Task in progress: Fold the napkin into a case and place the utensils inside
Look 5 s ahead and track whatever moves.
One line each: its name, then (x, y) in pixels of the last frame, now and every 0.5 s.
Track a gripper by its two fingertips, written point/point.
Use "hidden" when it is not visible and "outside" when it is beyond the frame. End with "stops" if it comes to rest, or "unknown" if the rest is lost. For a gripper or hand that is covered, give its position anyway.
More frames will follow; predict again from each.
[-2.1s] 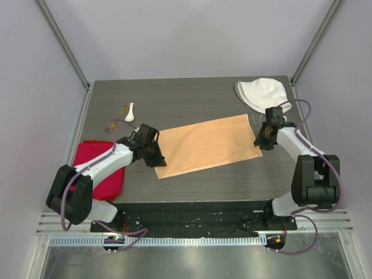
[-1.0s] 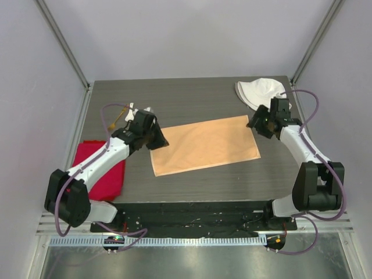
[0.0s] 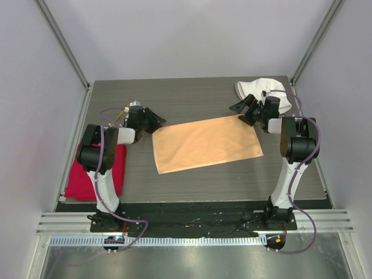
orange cloth napkin: (206, 144) (206, 144) (205, 143) (203, 142) (203, 141) (203, 141) (203, 141) (203, 141) (201, 141) (198, 143) (196, 144)
robot's left gripper: (160, 125)/(164, 120) (165, 108)/(176, 101) (168, 128)/(175, 123) (159, 126)/(166, 119) (152, 124)/(159, 117) (155, 117)/(164, 111) (164, 131)/(175, 125) (163, 138)/(174, 134) (164, 137)/(175, 133) (171, 147)/(181, 141) (161, 139)/(171, 131)
robot's right gripper: (231, 108)/(239, 117) (224, 106)/(234, 115) (196, 114)/(205, 122) (208, 108)/(216, 116) (227, 102)/(233, 110) (233, 97)/(242, 108) (248, 126)/(263, 129) (244, 134)/(255, 133) (243, 132)/(244, 132) (252, 135)/(252, 135) (223, 123)/(223, 123)

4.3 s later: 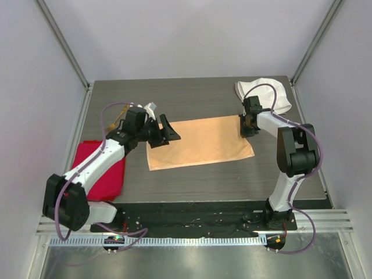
orange cloth napkin: (199, 142) (196, 143) (194, 144) (191, 146) (184, 150) (181, 153) (180, 153) stops
robot's left gripper: (169, 142)/(180, 137) (170, 140)/(180, 133) (155, 144)/(166, 137) (154, 153)/(163, 146) (154, 156)/(162, 150) (154, 157)/(161, 152) (154, 157)/(161, 152) (153, 157)/(160, 152) (153, 157)/(160, 152) (147, 154)/(154, 149) (132, 154)/(142, 145)
robot's right gripper: (244, 136)/(244, 136) (245, 125)/(246, 125) (206, 128)/(206, 128) (189, 132)/(189, 132) (179, 136)/(179, 136) (168, 139)/(168, 139) (166, 144)/(166, 144) (166, 146)/(166, 146) (163, 148)/(163, 148) (162, 151)/(162, 151) (154, 155)/(165, 154)

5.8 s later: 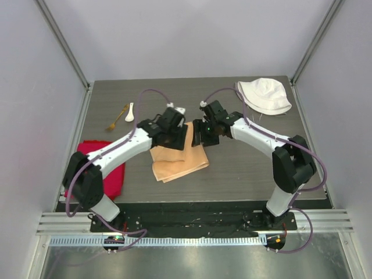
orange cloth napkin: (177, 153) (177, 153) (177, 153) (177, 153) (177, 152) (176, 150) (179, 148) (198, 137) stops
robot's left gripper: (173, 145)/(183, 147) (180, 153)/(187, 157) (181, 157)/(187, 160) (180, 155)/(180, 155) (154, 136)/(156, 136) (136, 123)/(147, 124) (140, 144)/(150, 143) (157, 143)/(168, 141) (169, 154)/(179, 148) stops
robot's right gripper: (193, 145)/(204, 145) (218, 148)/(229, 150) (219, 151)/(229, 154) (218, 152)/(228, 155) (213, 152)/(223, 155) (181, 158)/(190, 158) (188, 163)/(190, 163) (198, 122)/(207, 121) (216, 155)/(230, 160) (212, 156)/(220, 161) (216, 156)/(222, 161)

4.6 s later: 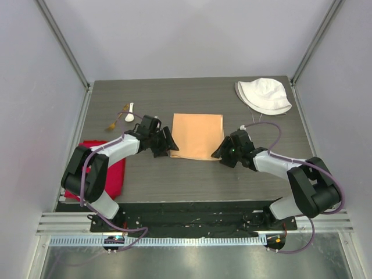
robot's left gripper: (168, 154)/(178, 149) (168, 154)/(177, 149) (167, 153)/(177, 149) (167, 155)/(176, 150) (166, 156)/(176, 152) (167, 159)/(177, 154) (170, 158)/(178, 153) (172, 158)/(179, 154) (175, 159)/(179, 157) (179, 151)/(179, 151) (184, 132)/(184, 132)
robot's right gripper: (213, 156)/(221, 161) (217, 156)/(222, 160) (220, 155)/(226, 160) (221, 154)/(224, 157) (222, 156)/(224, 157) (223, 158)/(224, 158) (226, 162)/(226, 163) (225, 158)/(225, 158) (226, 158)/(226, 158) (228, 153)/(228, 153) (228, 135)/(228, 135)

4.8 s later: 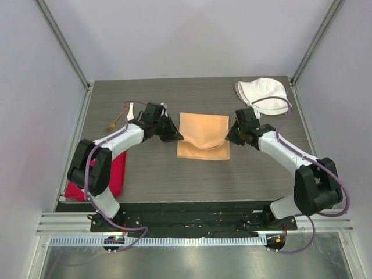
robot's left gripper: (183, 138)/(183, 138) (182, 145)/(182, 145) (191, 117)/(191, 117) (188, 106)/(188, 106) (181, 136)/(181, 136) (178, 138)/(178, 138) (178, 142)/(178, 142) (177, 143)/(177, 143) (179, 144)/(179, 144) (179, 147)/(179, 147) (177, 151)/(177, 151)
robot's right gripper: (228, 138)/(228, 138) (228, 142)/(228, 142) (227, 113)/(227, 113) (228, 102)/(228, 102) (212, 146)/(212, 146) (208, 155)/(208, 155) (209, 157)/(211, 158) (210, 156)/(215, 159) (209, 156)/(215, 162) (213, 156)/(217, 162) (214, 156)/(216, 159)

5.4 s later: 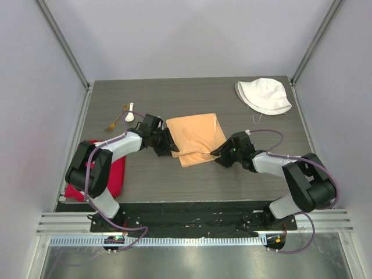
orange cloth napkin: (197, 139) (196, 140) (195, 141) (194, 142) (194, 142) (194, 142) (195, 141) (200, 137) (202, 129) (203, 122) (202, 120)
robot's left gripper: (172, 154)/(179, 151) (173, 154)/(174, 154) (170, 160)/(170, 160) (167, 162)/(167, 162) (167, 162)/(167, 162) (167, 163)/(167, 163) (172, 154)/(172, 154) (176, 132)/(176, 132) (171, 92)/(171, 92) (180, 82)/(180, 82) (184, 86)/(184, 86)
robot's right gripper: (211, 154)/(216, 160) (216, 153)/(222, 161) (213, 154)/(220, 163) (212, 156)/(217, 162) (214, 157)/(217, 160) (216, 158)/(216, 158) (215, 145)/(216, 145) (218, 116)/(218, 117) (216, 76)/(216, 76) (220, 80)/(220, 80) (220, 91)/(220, 91)

